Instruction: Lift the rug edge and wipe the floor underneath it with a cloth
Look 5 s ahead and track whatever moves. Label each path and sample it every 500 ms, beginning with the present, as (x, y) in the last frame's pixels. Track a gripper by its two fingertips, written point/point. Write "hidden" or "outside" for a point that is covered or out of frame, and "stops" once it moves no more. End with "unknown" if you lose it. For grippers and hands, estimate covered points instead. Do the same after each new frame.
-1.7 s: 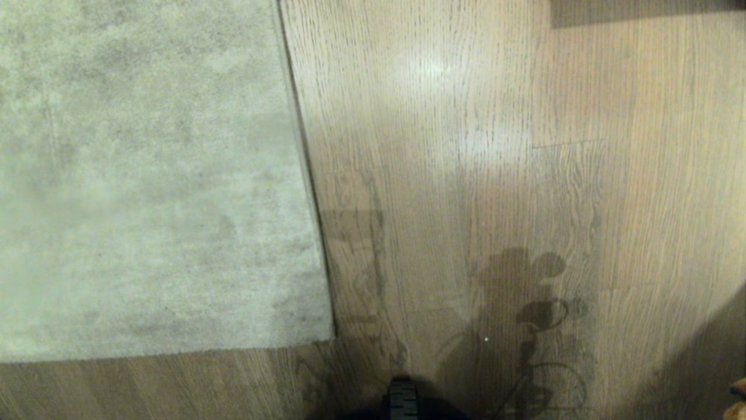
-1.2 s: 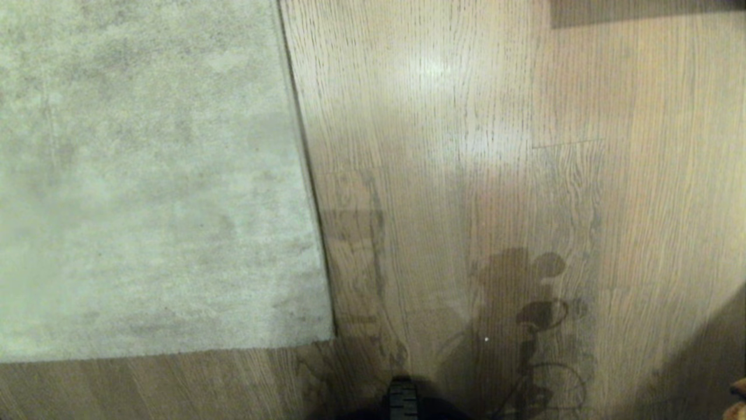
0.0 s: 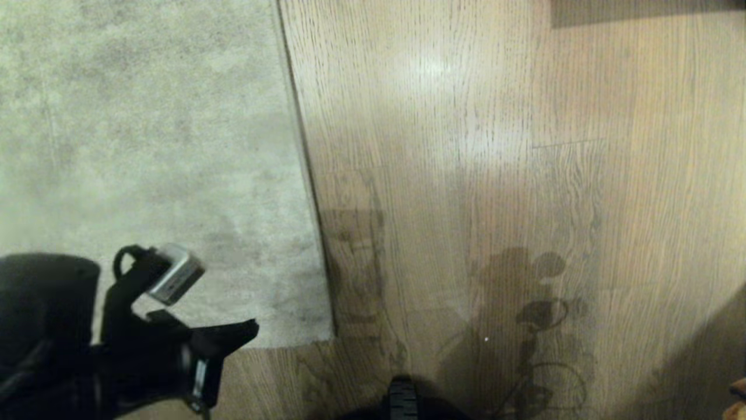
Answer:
robot's left gripper: (272, 335)/(274, 336) (321, 280)/(342, 288) (287, 261)/(332, 272) (286, 240)/(338, 253) (285, 241)/(339, 256) (292, 240)/(344, 257) (292, 246)/(342, 263) (284, 249)/(332, 267) (272, 247)/(321, 265) (265, 242)/(314, 260) (283, 231)/(332, 248)

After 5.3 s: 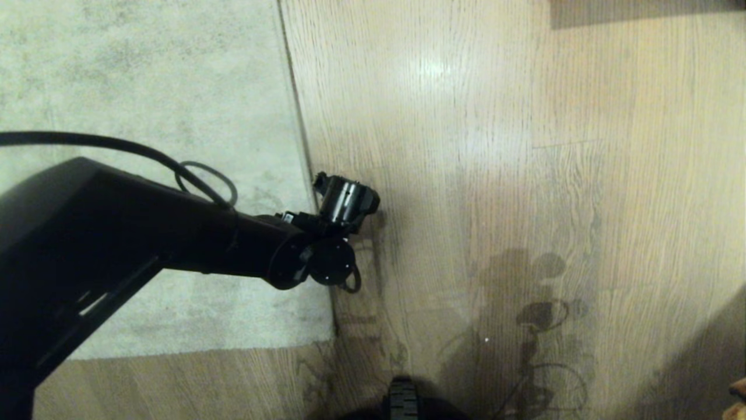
pale grey-green rug: (154, 180) (154, 180) (152, 186) (141, 186) (135, 184) (134, 181) (133, 181) (134, 183) stops
robot's left gripper: (291, 227)/(338, 244) (282, 228)/(328, 246) (257, 236)/(306, 255) (231, 242)/(284, 263) (203, 249)/(261, 272) (186, 237)/(250, 259) (193, 245)/(259, 267) (203, 268)/(266, 294) (201, 291)/(261, 322) (202, 297)/(265, 318) (202, 302)/(262, 323)

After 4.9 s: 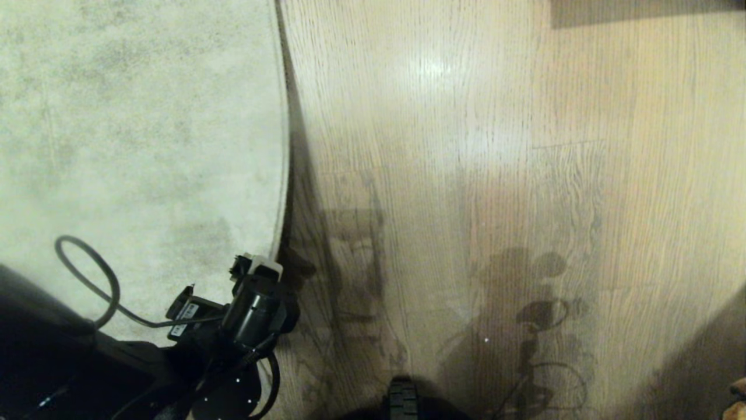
pale grey-green rug: (136, 187) (136, 187) (136, 184) (135, 176) (133, 168) (131, 161) stops
robot's left gripper: (202, 301)/(262, 322) (208, 305)/(258, 322) (231, 312)/(236, 314) (223, 308)/(227, 309) (191, 278)/(196, 280) (169, 247)/(174, 250) (136, 206)/(142, 208) (127, 222)/(133, 224) stops

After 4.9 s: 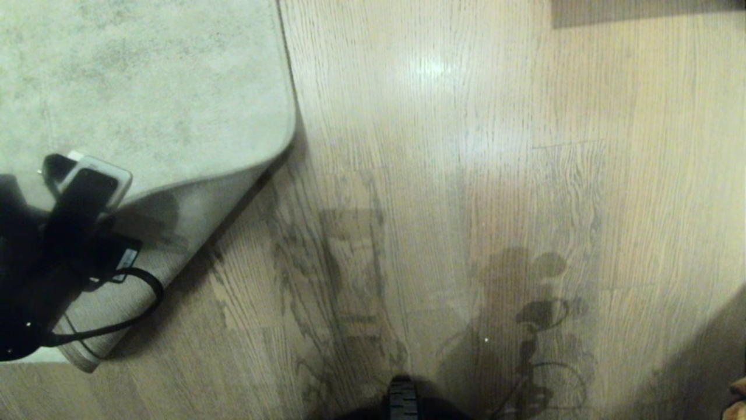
pale grey-green rug: (128, 157) (128, 157) (128, 157) (129, 158) (136, 161) (142, 164) (148, 168) stops
orange cloth: (740, 399) (740, 399) (740, 399) (740, 399) (740, 399) (740, 399) (740, 399) (740, 399) (740, 399) (687, 362) (598, 301)
robot's left gripper: (122, 223)/(129, 225) (120, 223)/(127, 225) (122, 226)/(129, 228) (123, 230)/(129, 232) (122, 230)/(129, 232) (122, 230)/(129, 232) (122, 229)/(128, 231) (133, 223)/(140, 225) (129, 205)/(137, 207) (132, 208)/(139, 209) (138, 212)/(144, 214)
robot's right gripper: outside outside outside outside outside outside outside outside outside outside (745, 299)/outside

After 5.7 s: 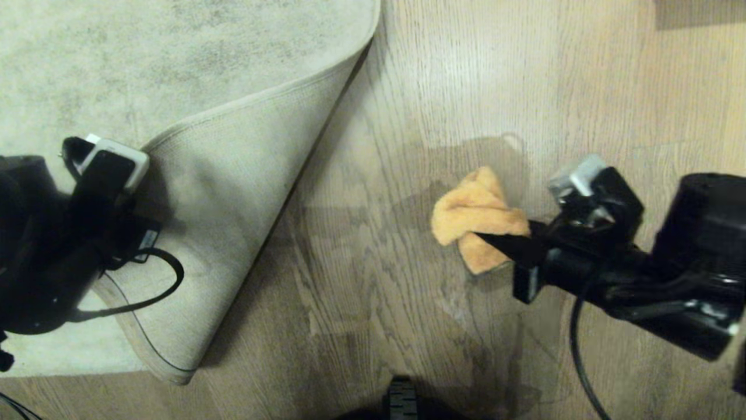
orange cloth: (479, 219) (357, 212) (310, 222) (312, 215) (324, 194) (349, 154) (334, 165) (308, 190) (299, 203) (314, 200) (330, 196)
robot's left gripper: (138, 212)/(145, 214) (135, 215)/(141, 217) (123, 217)/(130, 218) (127, 220)/(133, 222) (127, 224)/(134, 226) (128, 227)/(134, 228) (127, 223)/(134, 225) (127, 223)/(134, 225) (128, 224)/(134, 226) (129, 225)/(136, 227) (131, 231)/(137, 233)
robot's right gripper: (481, 219)/(487, 214) (363, 212)/(370, 208) (320, 227)/(326, 223) (314, 225)/(320, 222) (337, 195)/(343, 193) (367, 153)/(373, 152) (382, 130)/(388, 129) (324, 165)/(331, 162) (301, 229)/(308, 225) (299, 242)/(305, 239) (341, 204)/(347, 201)

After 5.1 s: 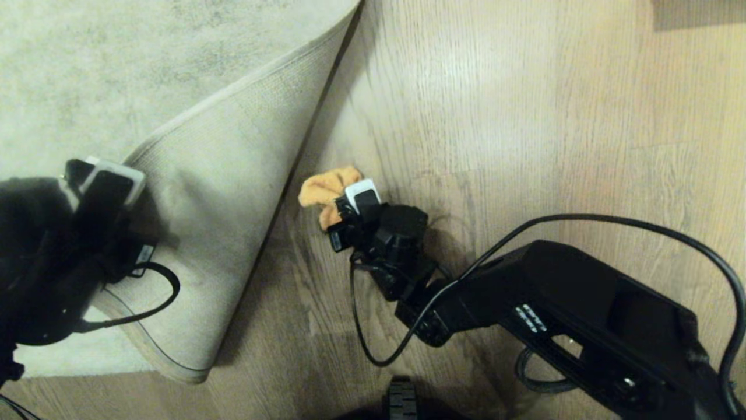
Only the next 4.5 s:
orange cloth: (332, 196) (353, 148) (347, 129) (297, 211) (274, 260) (314, 223) (364, 156) (372, 120) (313, 198) (277, 271)
robot's right gripper: (346, 197)/(352, 194) (368, 147)/(374, 145) (369, 114)/(377, 112) (303, 219)/(311, 215) (284, 269)/(291, 264) (321, 228)/(327, 225) (377, 154)/(383, 152) (394, 109)/(402, 107) (326, 197)/(334, 192) (291, 277)/(299, 271)

